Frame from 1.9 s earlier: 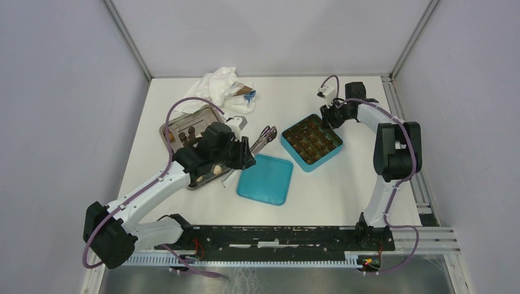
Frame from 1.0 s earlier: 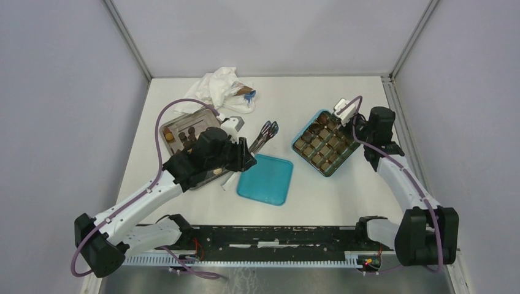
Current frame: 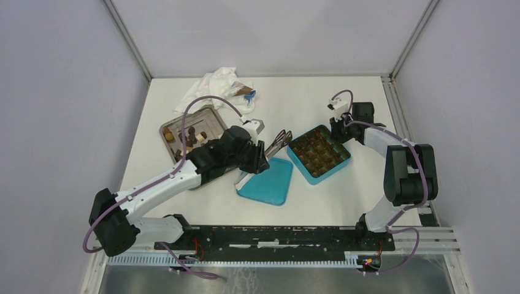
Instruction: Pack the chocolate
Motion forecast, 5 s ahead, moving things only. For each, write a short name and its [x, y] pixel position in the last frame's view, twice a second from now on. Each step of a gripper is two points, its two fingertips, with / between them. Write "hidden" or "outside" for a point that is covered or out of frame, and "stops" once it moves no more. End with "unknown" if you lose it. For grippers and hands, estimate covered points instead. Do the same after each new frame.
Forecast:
metal tongs: [263, 159] [274, 157] [279, 157] [280, 158] [280, 158] [280, 158] [279, 158] [260, 149] [218, 147] [211, 155] [211, 161]
dark chocolate piece: [288, 135] [295, 137] [299, 140] [300, 144] stops
robot's left gripper: [262, 164]/[268, 166] [273, 160]/[280, 162] [272, 162]/[279, 165] [276, 163]/[282, 166] [274, 163]/[281, 166] [274, 163]/[281, 166] [274, 161]/[282, 165] [258, 154]/[265, 156] [210, 150]/[218, 151] [209, 161]/[216, 161] [207, 171]/[215, 171]
robot's right gripper: [331, 136]/[332, 136] [334, 129]/[346, 122] [331, 133]/[343, 124] [331, 134]/[342, 124] [330, 135]/[342, 126] stops

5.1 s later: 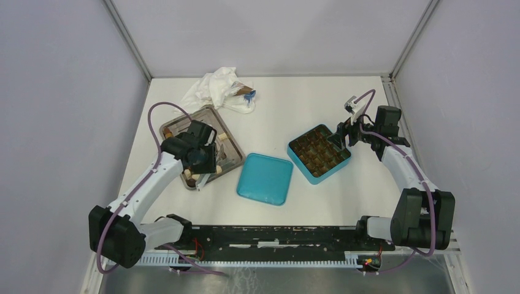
blue chocolate box: [319, 154] [319, 154] [319, 154] [319, 154] [319, 154] [319, 154] [320, 153] [323, 149] [326, 145] [323, 145] [320, 151]
metal tongs: [211, 162] [213, 162] [213, 162] [212, 161] [216, 160] [231, 159] [242, 161] [248, 161] [254, 161] [259, 163] [268, 162]
dark chocolate piece: [300, 145] [300, 145] [300, 145] [300, 145] [300, 145] [300, 145] [301, 144] [305, 140] [309, 136] [306, 136] [303, 142]
brown chocolate piece: [223, 154] [223, 154] [223, 154] [223, 152] [229, 140] [250, 134] [263, 136] [270, 135] [276, 134] [284, 135] [293, 134]
robot's left gripper: [207, 172]/[215, 172] [209, 173]/[217, 173] [210, 173]/[217, 173] [210, 170]/[216, 170] [217, 164]/[223, 164] [233, 163]/[239, 163] [244, 166]/[250, 167] [251, 168]/[257, 169] [253, 165]/[259, 167] [259, 167]/[265, 169] [266, 167]/[272, 169]
robot's right gripper: [328, 137]/[338, 127] [328, 137]/[338, 127] [328, 137]/[338, 127] [328, 138]/[338, 128] [332, 143]/[343, 133] [335, 141]/[343, 134] [338, 144]/[342, 141] [341, 141]/[341, 141] [348, 130]/[348, 130] [346, 128]/[346, 128] [339, 136]/[339, 136]

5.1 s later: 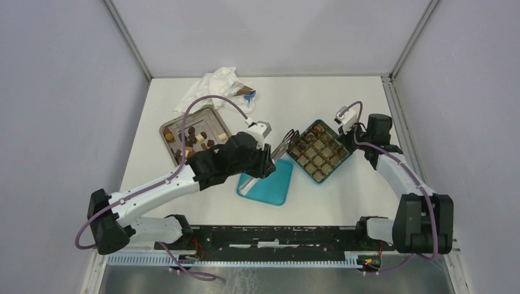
metal tongs: [269, 162] [289, 156] [304, 153] [310, 153] [310, 153] [309, 153] [295, 151] [232, 143] [213, 148] stops
brown chocolate piece: [295, 134] [313, 134] [321, 135] [322, 136] hidden hidden [319, 136] stops
robot's left gripper: [269, 166]/[275, 168] [290, 161]/[296, 164] [303, 157]/[309, 159] [306, 158]/[312, 161] [306, 158]/[312, 160] [304, 158]/[311, 161] [293, 154]/[300, 157] [232, 146]/[238, 147] [210, 155]/[216, 155] [205, 157]/[212, 156] [202, 158]/[210, 158]
robot's right gripper: [339, 137]/[339, 137] [334, 146]/[338, 143] [344, 136]/[352, 129] [344, 135]/[353, 129] [344, 135]/[353, 129] [343, 135]/[352, 129] [341, 136]/[349, 129] [333, 139]/[341, 132] [330, 141]/[337, 133] stops

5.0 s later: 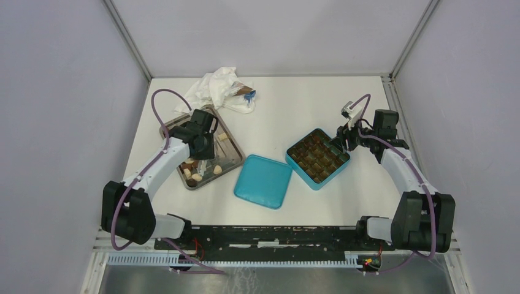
blue chocolate box: [318, 159] [318, 159] [318, 159] [318, 159] [318, 159] [318, 158] [323, 148] [322, 147] [321, 153] [320, 158] [319, 161]
metal tongs: [209, 148] [209, 149] [208, 149] [208, 152] [217, 153] [232, 154] [256, 159] [271, 161] [282, 160] [293, 160] [299, 160]
dark chocolate piece: [300, 150] [300, 150] [300, 150] [300, 150] [300, 150] [300, 149] [306, 142] [305, 140] hidden hidden hidden
brown chocolate piece: [319, 136] [319, 136] [319, 136] [319, 136] [319, 136] [319, 135] [323, 126] [322, 124] [320, 129] [319, 135] [319, 138]
robot's left gripper: [202, 158]/[210, 158] [202, 160]/[211, 159] [203, 160]/[210, 160] [202, 158]/[210, 157] [213, 154]/[220, 154] [230, 159]/[236, 159] [253, 163]/[260, 165] [268, 165]/[274, 168] [288, 165]/[295, 168] [297, 166]/[303, 169] [296, 165]/[303, 168]
robot's right gripper: [329, 141]/[336, 134] [329, 141]/[336, 134] [329, 141]/[336, 134] [330, 142]/[338, 134] [334, 149]/[343, 141] [337, 147]/[339, 145] [344, 135]/[344, 135] [344, 132]/[344, 132] [338, 142]/[338, 142] [338, 146]/[338, 146] [337, 146]/[339, 145]

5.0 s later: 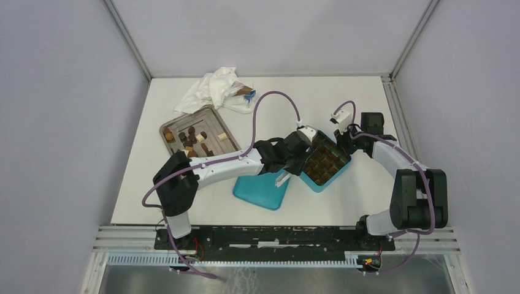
metal tongs: [299, 160] [299, 162] [301, 161] [301, 161] [286, 157] [247, 148] [212, 148] stops
robot's left gripper: [296, 165]/[303, 168] [296, 167]/[302, 171] [298, 167]/[304, 171] [297, 166]/[305, 170] [288, 164]/[295, 167] [241, 148]/[248, 149] [210, 154]/[218, 153] [206, 155]/[213, 155] stops
robot's right gripper: [337, 146]/[339, 145] [336, 147]/[340, 143] [336, 147]/[341, 143] [335, 148]/[342, 142] [337, 142]/[343, 137] [331, 139]/[338, 132] stops

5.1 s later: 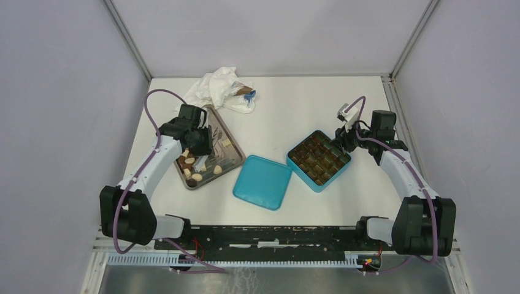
blue chocolate box: [319, 161] [319, 161] [319, 161] [319, 161] [319, 161] [319, 161] [319, 161] [319, 161] [320, 162] [322, 158] [326, 150]
metal tongs: [208, 149] [210, 151] [212, 154] [215, 156] [216, 157] [217, 157] [215, 157] [221, 158] [239, 160] [257, 162] [272, 165]
dark chocolate piece: [301, 152] [301, 152] [301, 152] [301, 152] [301, 152] [301, 152] [301, 152] [301, 152] [301, 153] [304, 151] [308, 144]
brown chocolate piece: [319, 138] [319, 138] [319, 138] [319, 138] [319, 138] [319, 138] [319, 138] [319, 138] [318, 139] [320, 135] [324, 127]
cream square chocolate: [226, 143] [227, 144] [227, 146] [227, 146] [227, 146] [227, 146] [227, 142] [237, 137] [259, 135] [281, 137] [298, 139]
robot's left gripper: [209, 154]/[214, 154] [210, 157]/[215, 157] [212, 161]/[217, 161] [212, 163]/[218, 163] [212, 165]/[220, 165] [214, 165]/[221, 166] [212, 161]/[219, 161] [220, 162]/[226, 162] [239, 164]/[245, 165] [258, 169]/[264, 171] [271, 169]/[277, 171]
robot's right gripper: [330, 142]/[336, 135] [330, 142]/[336, 135] [330, 142]/[336, 135] [330, 142]/[335, 136] [330, 142]/[335, 136] [330, 143]/[335, 136] [330, 145]/[338, 135] [333, 148]/[342, 139] [336, 151]/[341, 147] [339, 146]/[340, 146] [346, 135]/[347, 135]

